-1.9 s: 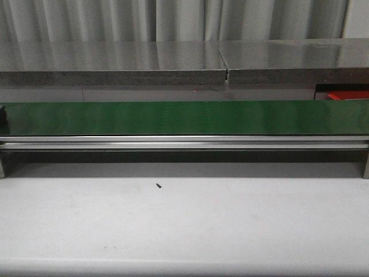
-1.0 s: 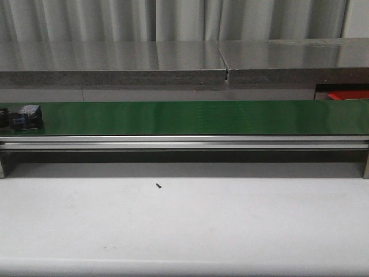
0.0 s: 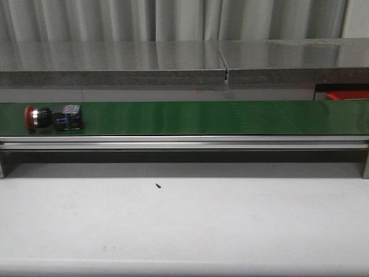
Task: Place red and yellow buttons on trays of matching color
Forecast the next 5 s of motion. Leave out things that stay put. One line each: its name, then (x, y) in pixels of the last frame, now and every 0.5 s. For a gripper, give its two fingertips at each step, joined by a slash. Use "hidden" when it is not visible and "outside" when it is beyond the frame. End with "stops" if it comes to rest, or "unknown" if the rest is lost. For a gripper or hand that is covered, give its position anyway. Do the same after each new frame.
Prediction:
red push button: (54, 118) (76, 117) (100, 117) (121, 117) (144, 117) (167, 117) (189, 117) (209, 117) (231, 117) (254, 117) (278, 117)
yellow push button: hidden hidden hidden hidden hidden hidden (2, 102) (14, 100) (31, 99) (52, 99) (73, 99)

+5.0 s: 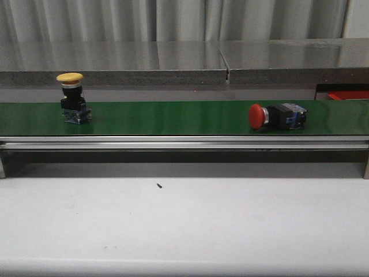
red push button: (278, 117) (302, 117) (321, 116) (333, 114) (332, 68) hidden hidden hidden hidden hidden hidden
yellow push button: (73, 99) (95, 98) (116, 98) (135, 98) (156, 98) (176, 98) (197, 98) (218, 98) (240, 97) (262, 97) (284, 97)
robot's right gripper: outside (367, 84)/outside (345, 114)/(353, 97) (344, 120)/(349, 109) (339, 73)/(354, 71) outside outside outside outside outside outside

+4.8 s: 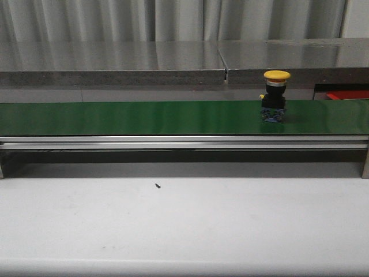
yellow push button: (275, 97) (298, 97) (320, 97) (343, 96) (357, 99) (368, 101) hidden hidden hidden hidden hidden

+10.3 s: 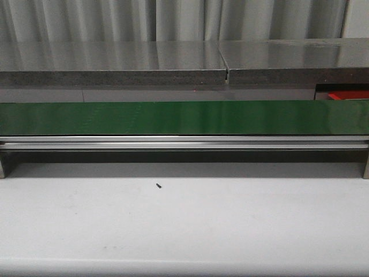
red push button: hidden hidden hidden hidden (3, 104) (12, 98) (30, 98) (50, 98) (71, 98) (91, 97) (112, 97)

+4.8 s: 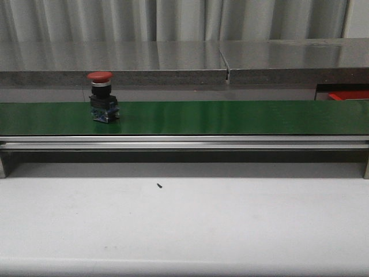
red push button: (103, 97) (126, 97) (147, 97) (168, 97) (188, 97) (208, 96) (229, 96) (250, 96) (272, 96) (294, 96) (312, 96)
yellow push button: hidden hidden hidden hidden hidden (3, 96) (16, 96) (33, 96) (55, 96) (75, 96) (91, 96)

